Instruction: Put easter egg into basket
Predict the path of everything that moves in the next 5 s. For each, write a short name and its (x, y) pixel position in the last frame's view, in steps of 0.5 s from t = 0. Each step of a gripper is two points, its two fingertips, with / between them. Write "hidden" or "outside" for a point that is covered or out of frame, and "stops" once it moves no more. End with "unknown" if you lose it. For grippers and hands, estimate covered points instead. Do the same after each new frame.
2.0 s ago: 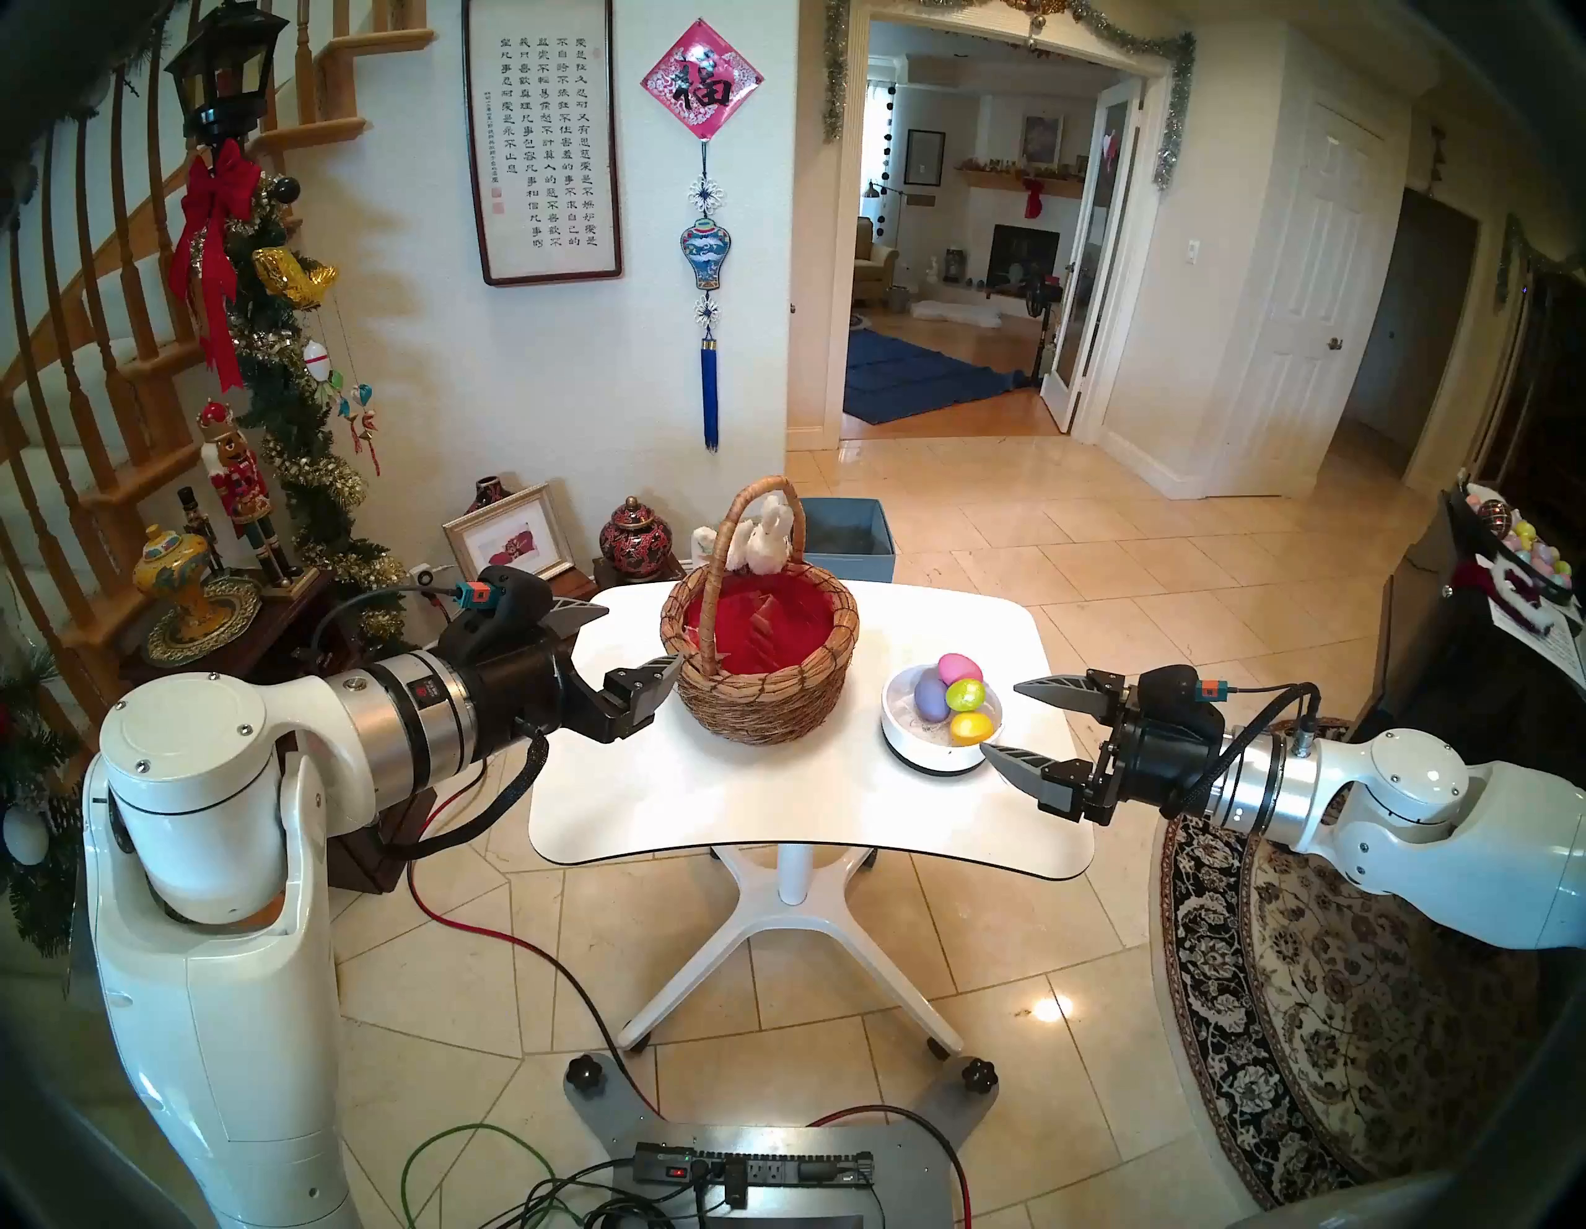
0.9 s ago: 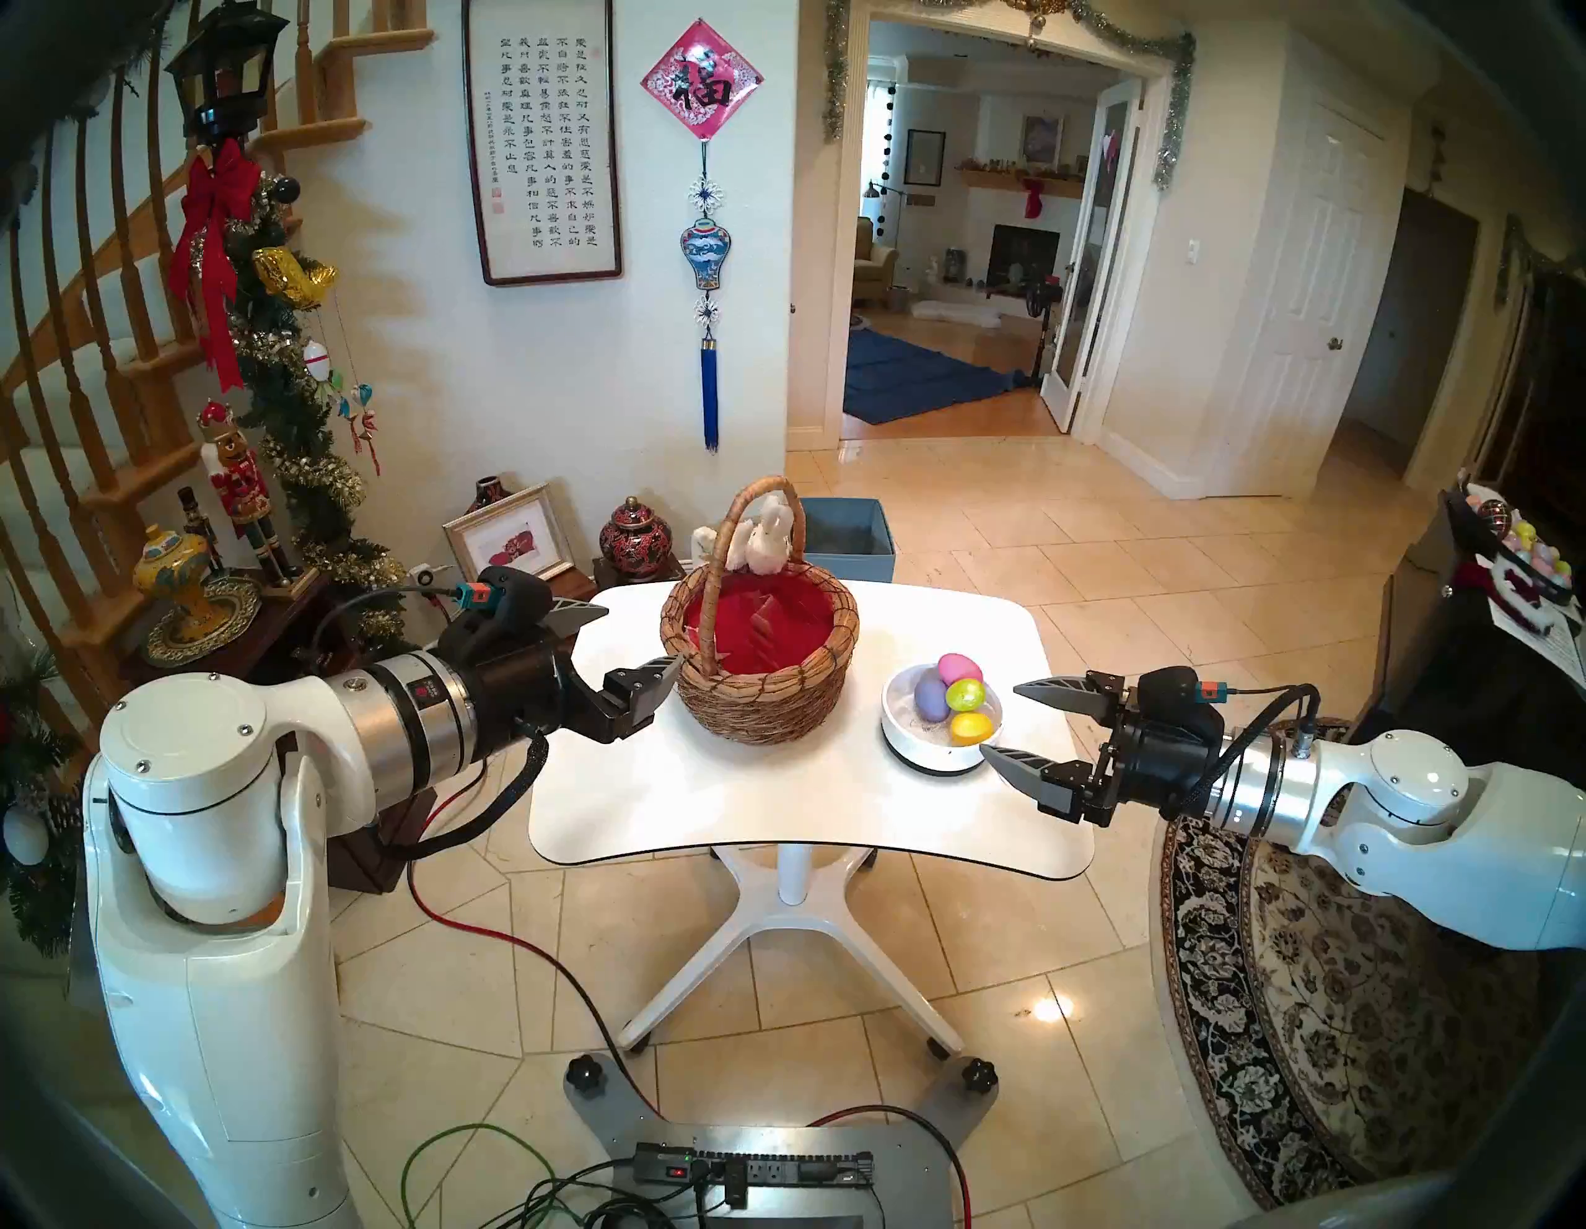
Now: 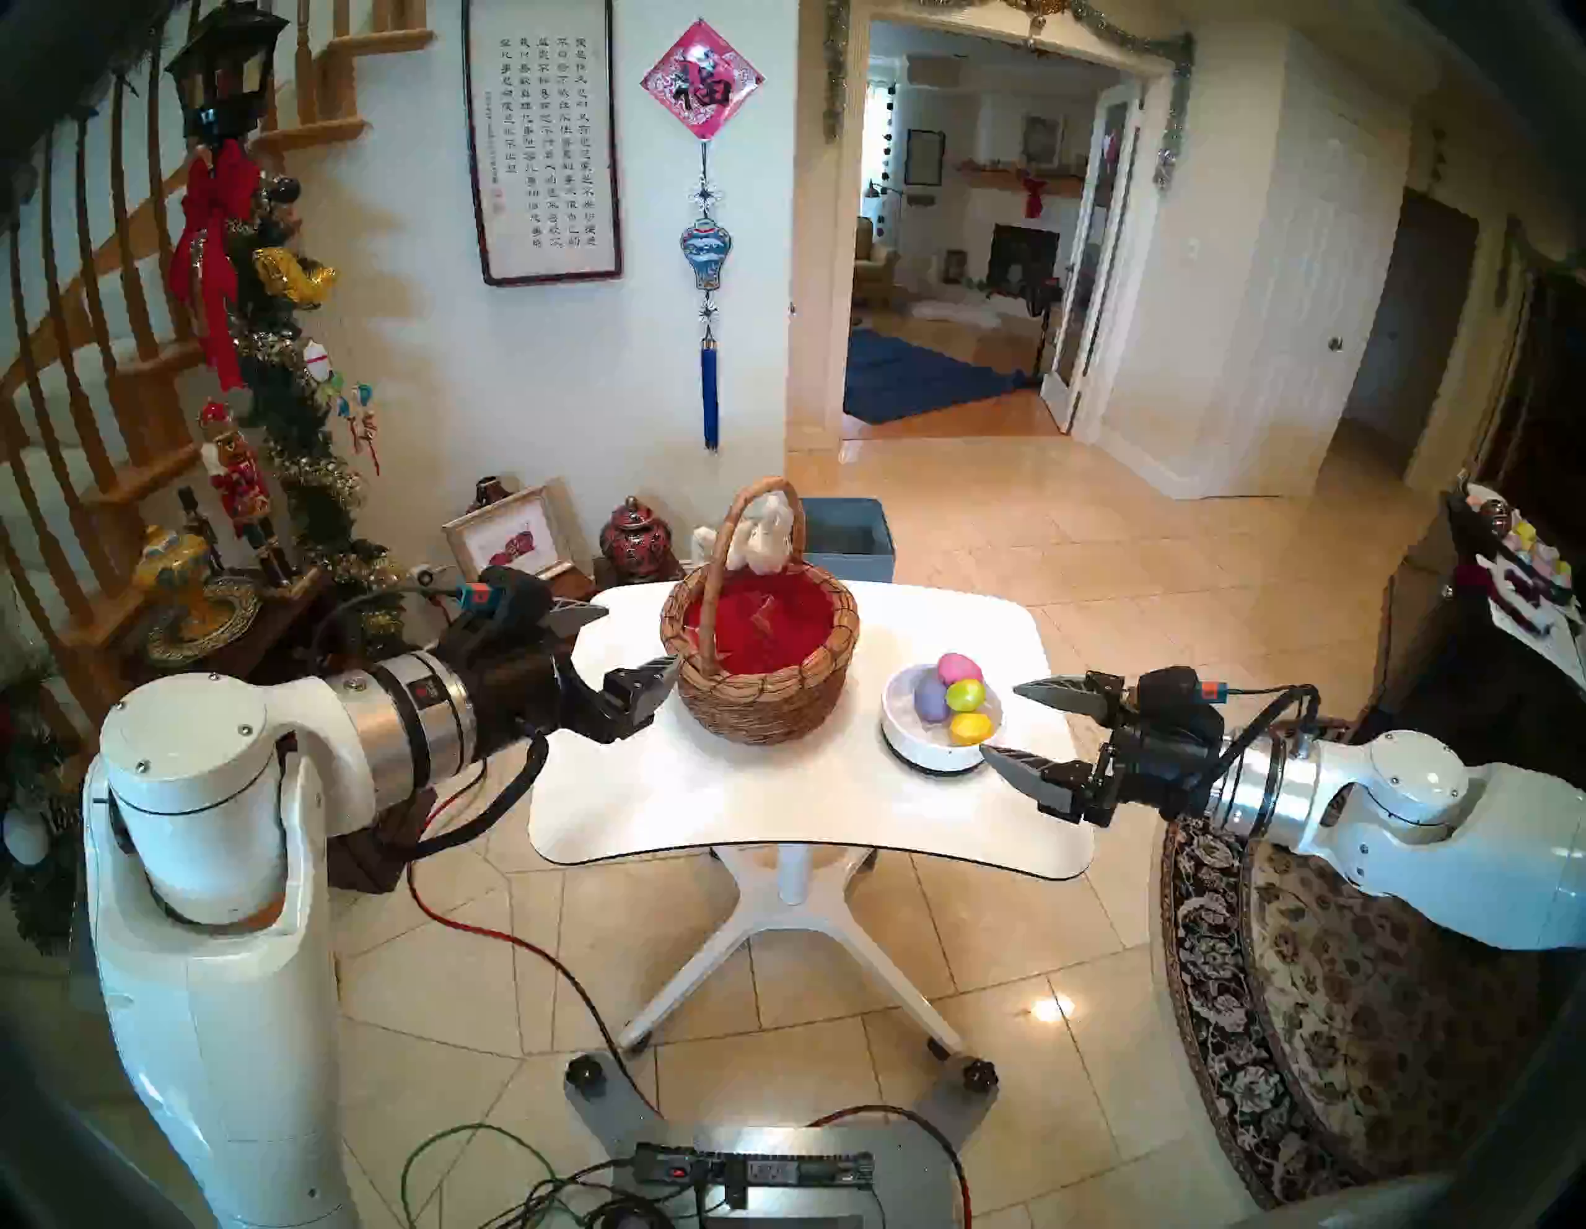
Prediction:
robot's right gripper: (1058, 703)/(1031, 759) (1052, 709)/(1029, 769) (1045, 715)/(1023, 775) (1036, 717)/(1012, 773) (1027, 715)/(1001, 766) (1016, 704)/(987, 754) (1013, 676)/(985, 727) stops

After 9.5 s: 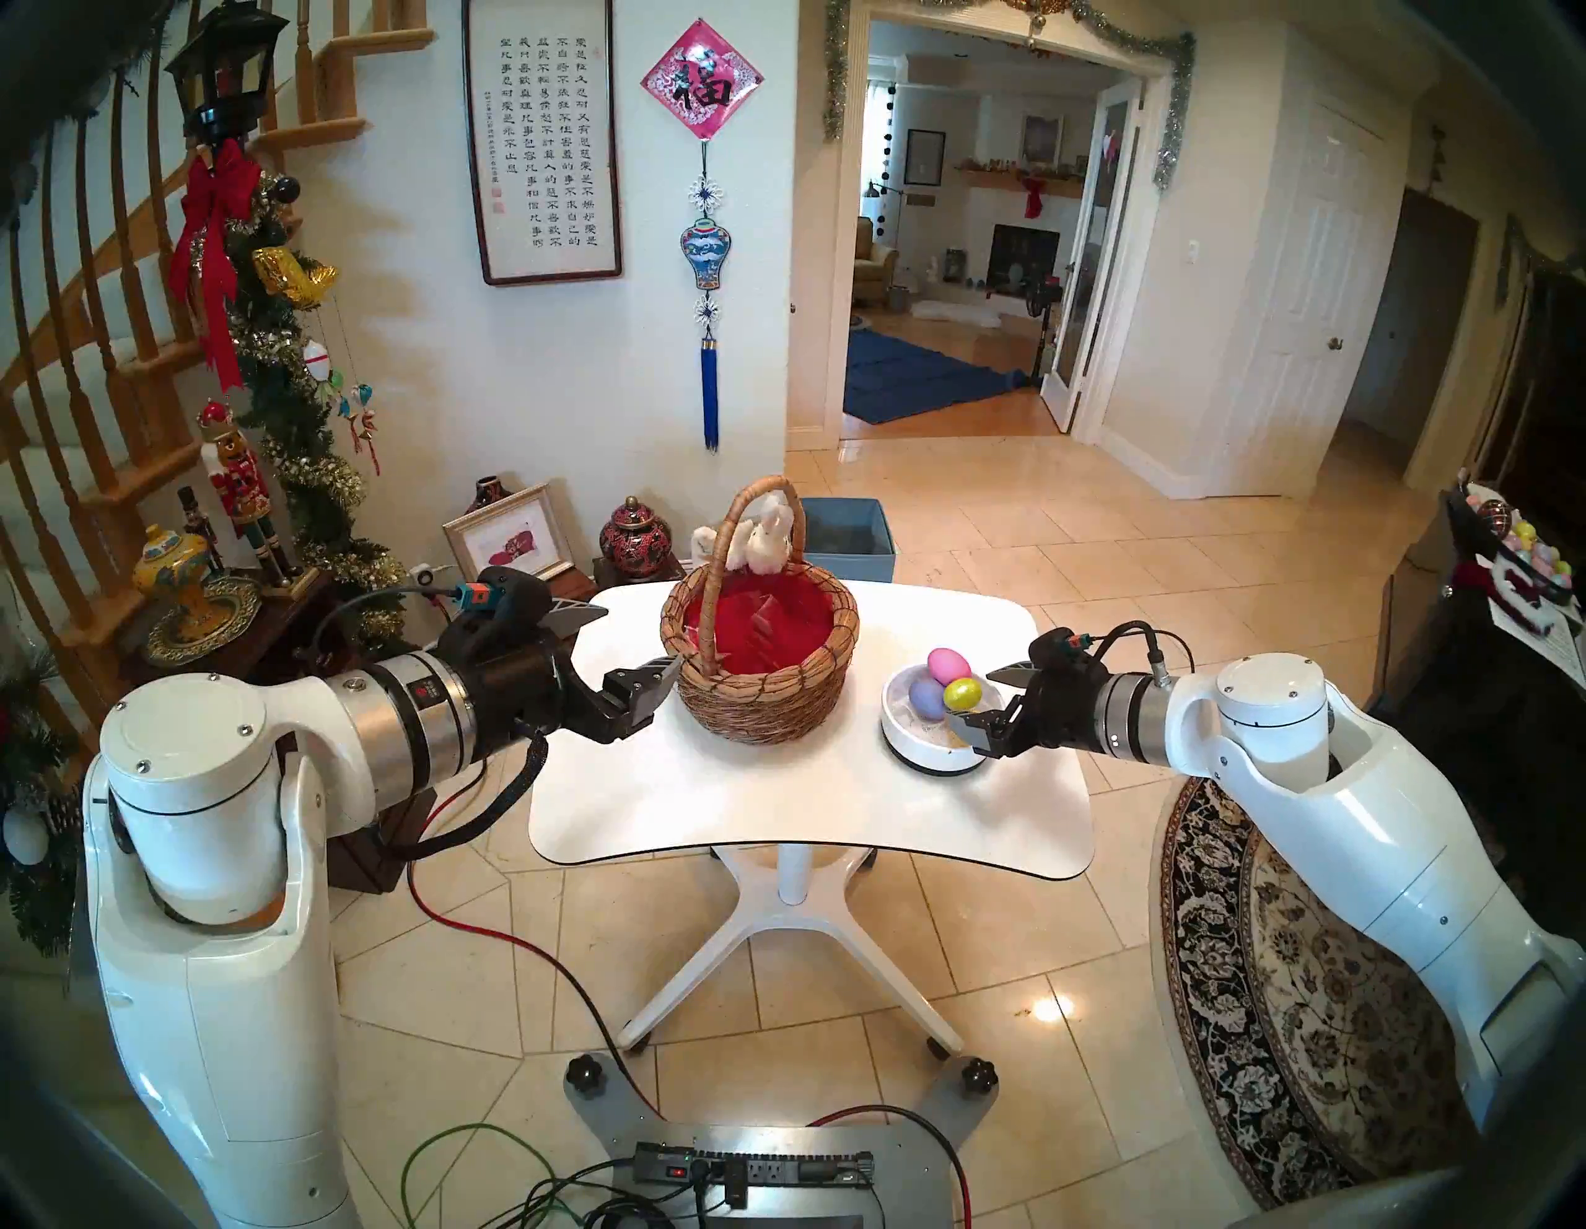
shiny green egg: (964, 694) (964, 694) (964, 694) (964, 693) (964, 692) (963, 687) (961, 681) (960, 674) (964, 659) (971, 638) (981, 622)
robot's right gripper: (1015, 681)/(973, 718) (1007, 676)/(965, 713) (1003, 677)/(961, 714) (1006, 676)/(963, 713) (1010, 673)/(966, 709) (1013, 677)/(968, 711) (1008, 688)/(975, 712) (999, 680)/(976, 698) (988, 659)/(966, 679) (1003, 633)/(985, 656) (1021, 620)/(1008, 643)

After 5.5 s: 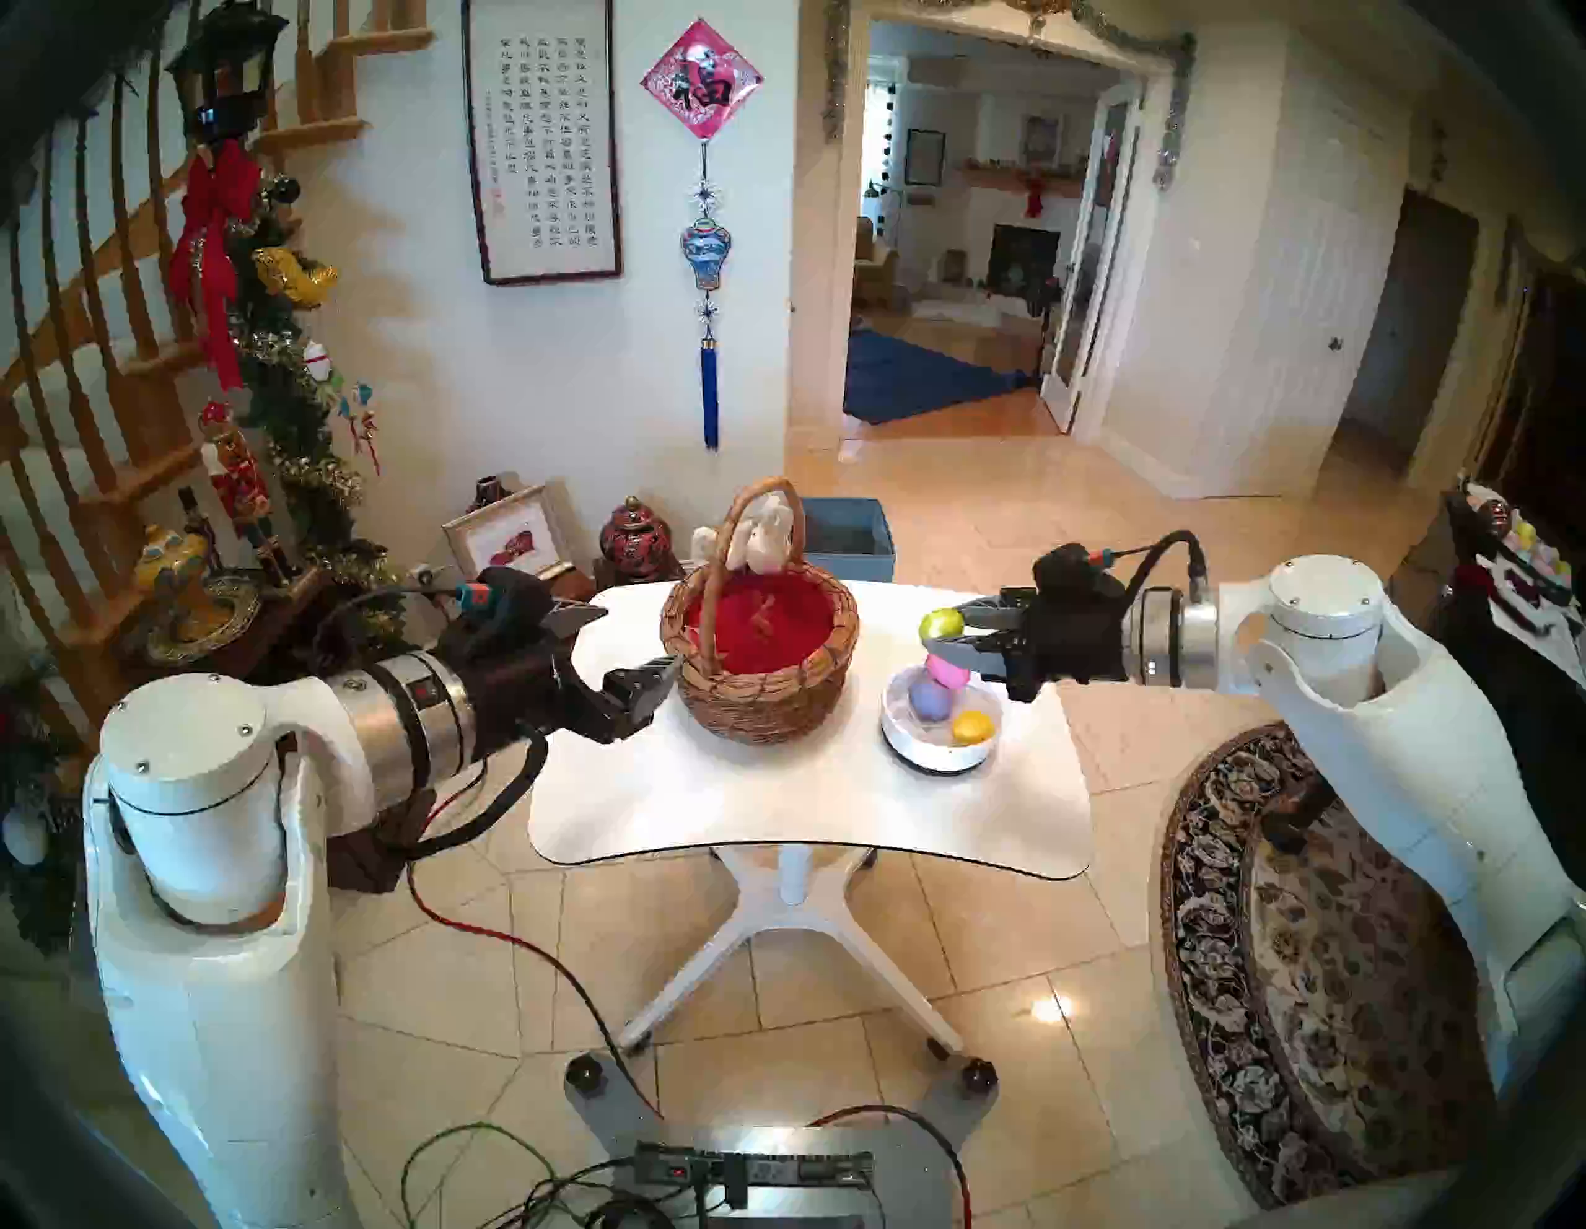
shiny green egg: (942, 624) (885, 622) (848, 622) (817, 625) (795, 618) (792, 601) stops
robot's right gripper: (982, 621)/(970, 645) (921, 618)/(909, 641) (882, 613)/(871, 637) (848, 612)/(839, 636) (827, 611)/(818, 635) (818, 590)/(809, 612) (807, 575)/(792, 617) (840, 572)/(822, 622) (930, 586)/(911, 635) (979, 612)/(953, 657) (978, 647)/(950, 686)

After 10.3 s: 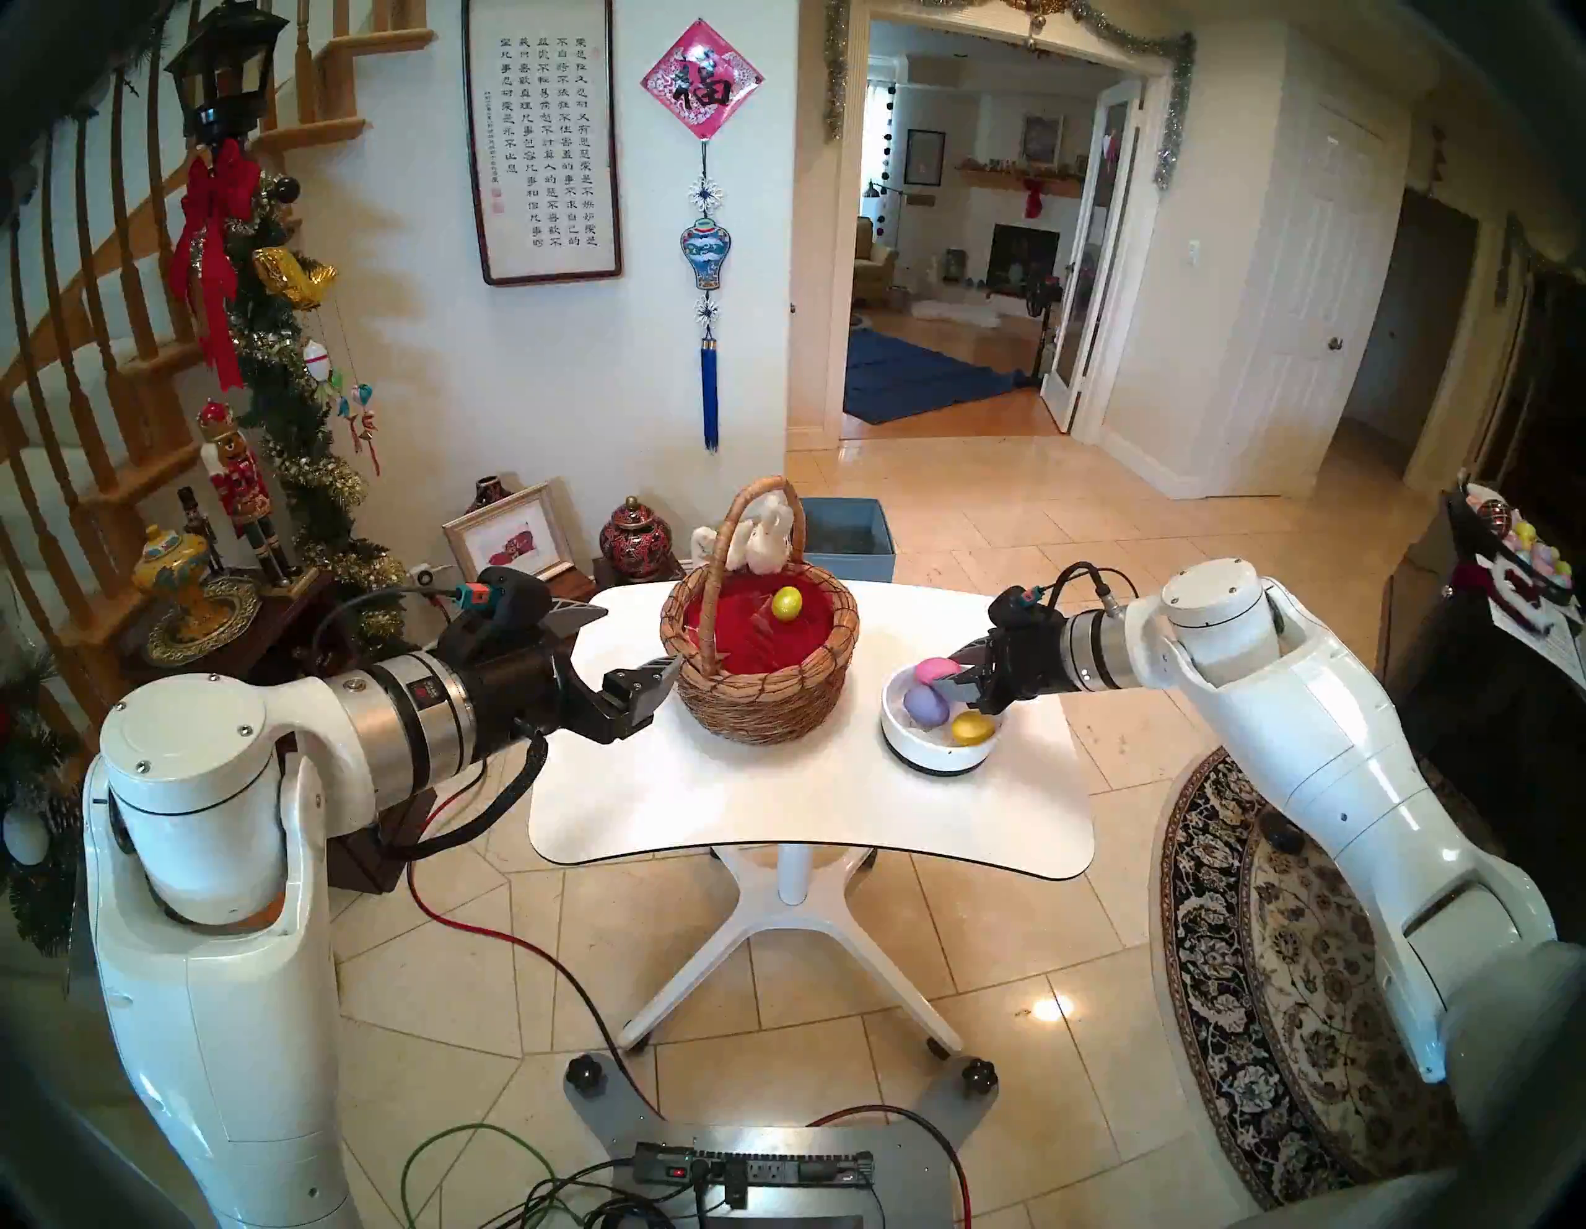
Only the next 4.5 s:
pink egg: (937, 674) (939, 660) (935, 629) (903, 596) (851, 592) (804, 586) (772, 582) (751, 585) (765, 613) (771, 624)
robot's right gripper: (976, 656)/(958, 682) (976, 646)/(961, 667) (978, 613)/(964, 635) (949, 575)/(935, 599) (890, 573)/(877, 598) (841, 567)/(830, 592) (808, 562)/(797, 587) (783, 561)/(772, 587) (787, 566)/(774, 596) (796, 566)/(780, 603)

